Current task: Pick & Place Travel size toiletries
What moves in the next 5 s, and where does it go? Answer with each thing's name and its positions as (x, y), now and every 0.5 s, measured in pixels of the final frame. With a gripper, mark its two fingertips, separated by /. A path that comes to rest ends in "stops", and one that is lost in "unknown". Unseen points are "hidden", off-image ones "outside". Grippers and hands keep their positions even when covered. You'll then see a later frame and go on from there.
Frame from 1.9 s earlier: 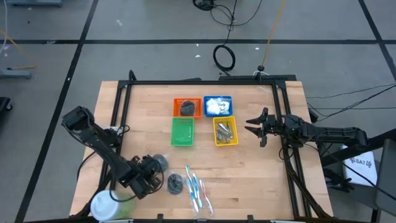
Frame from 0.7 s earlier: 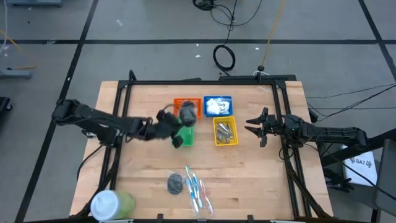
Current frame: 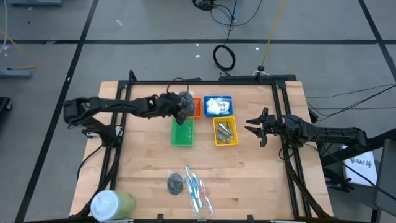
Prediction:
bagged steel scourer: (175, 183) (175, 183) (175, 183) (175, 183) (175, 183) (175, 183) (175, 183) (175, 183) (175, 183) (177, 180) (184, 162)
robot's left gripper: (182, 106)/(182, 106) (186, 110)/(186, 110) (185, 109)/(187, 111) (185, 104)/(189, 109) (182, 142)/(183, 148) (176, 169)/(177, 176) (185, 173)/(185, 180) (185, 172)/(185, 179) (184, 174)/(184, 177) (185, 175)/(185, 175) (190, 158)/(190, 158)

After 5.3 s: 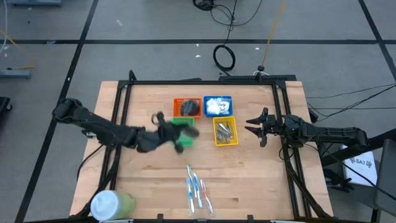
bagged steel scourer: (190, 131) (192, 105) (192, 108) stops
robot's left gripper: (188, 123)/(188, 123) (189, 92)/(189, 92) (192, 101)/(192, 101) (191, 101)/(191, 101) (189, 95)/(195, 99) (196, 131)/(198, 141) (196, 184)/(195, 193) (193, 189)/(196, 193) (185, 183)/(188, 185) (204, 191)/(205, 195) (206, 190)/(208, 193)

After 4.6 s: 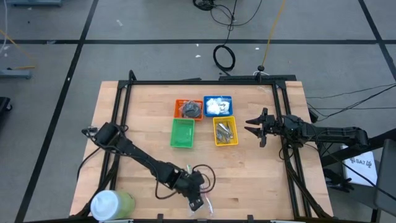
wrapped blue toothbrush: (191, 195) (191, 195) (185, 196) (181, 196) (181, 196) (181, 196) hidden hidden hidden hidden (179, 195)
wrapped teal toothbrush: (192, 181) hidden hidden hidden hidden hidden hidden (177, 183) (176, 183) (179, 181) (179, 180)
wrapped blue toothbrush: hidden (197, 190) (192, 189) (189, 189) (188, 189) (187, 189) (187, 189) (188, 188) (189, 186) stops
wrapped pink toothbrush: (206, 197) (206, 197) (201, 192) (199, 190) (199, 190) (199, 190) (199, 190) (200, 189) stops
robot's left gripper: (200, 194)/(202, 197) (206, 189)/(208, 192) (194, 185)/(197, 188) (183, 193)/(183, 197) (178, 196)/(178, 201) (181, 191)/(180, 201) (185, 190)/(180, 200) (184, 193)/(180, 200) (186, 189)/(184, 194) (186, 186)/(182, 196) (183, 192)/(179, 199)

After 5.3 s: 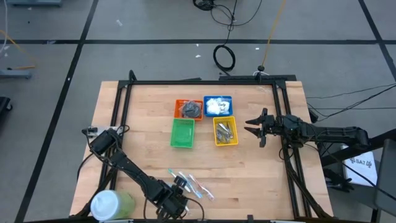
wrapped blue toothbrush: (178, 196) (187, 193) (188, 162) (182, 130) stops
wrapped teal toothbrush: (179, 180) (179, 180) (179, 180) (179, 180) (179, 180) (179, 180) (179, 180) (180, 180) (180, 179) (181, 175) (181, 164)
wrapped blue toothbrush: (191, 185) (191, 185) (191, 185) (191, 185) (191, 185) (191, 185) (191, 185) (191, 185) (191, 185) (193, 183) (196, 179)
robot's left gripper: (181, 196)/(178, 201) (185, 197)/(185, 198) (191, 154)/(192, 155) (184, 124)/(185, 124) (180, 123)/(183, 124) (178, 123)/(184, 125) (192, 159)/(191, 168) (175, 169)/(174, 174) (173, 170)/(172, 175) (173, 169)/(173, 174) (175, 181)/(175, 181)

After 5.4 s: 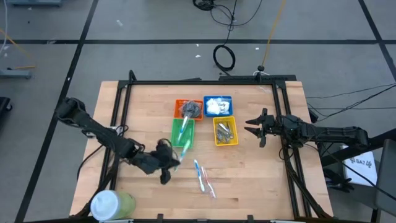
wrapped blue toothbrush: (183, 129) (183, 129) (181, 130) (178, 133) (179, 139) (182, 140) (182, 141) (183, 140) (185, 137) stops
wrapped teal toothbrush: (182, 156) (176, 134) (175, 131) (172, 134) (175, 138) (178, 141) (178, 141) (180, 140) (182, 137) stops
green plastic basket: (183, 133) (183, 133) (179, 134) (175, 136) (176, 140) (179, 143) (180, 143) (181, 142) (182, 141) stops
robot's left gripper: (181, 163)/(181, 163) (181, 134)/(181, 134) (182, 139)/(182, 139) (183, 141)/(183, 142) (187, 149)/(187, 149) (190, 142)/(192, 147) (163, 141)/(167, 145) (163, 138)/(166, 140) (163, 121)/(166, 122) (183, 148)/(184, 152) (184, 162)/(186, 164)

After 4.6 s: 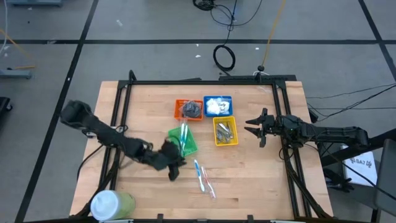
wrapped blue toothbrush: (199, 175) (199, 175) (199, 175) (199, 175) (199, 175) (199, 175) (199, 175) (201, 176) (202, 176) (203, 175) (204, 161)
robot's left gripper: (186, 158)/(188, 161) (183, 159)/(185, 162) (173, 154)/(176, 157) (184, 169)/(186, 173) (202, 175)/(201, 180) (201, 183)/(199, 187) (203, 173)/(198, 180) (202, 172)/(195, 179) (201, 179)/(200, 181) (201, 184)/(201, 185) (207, 163)/(207, 164)

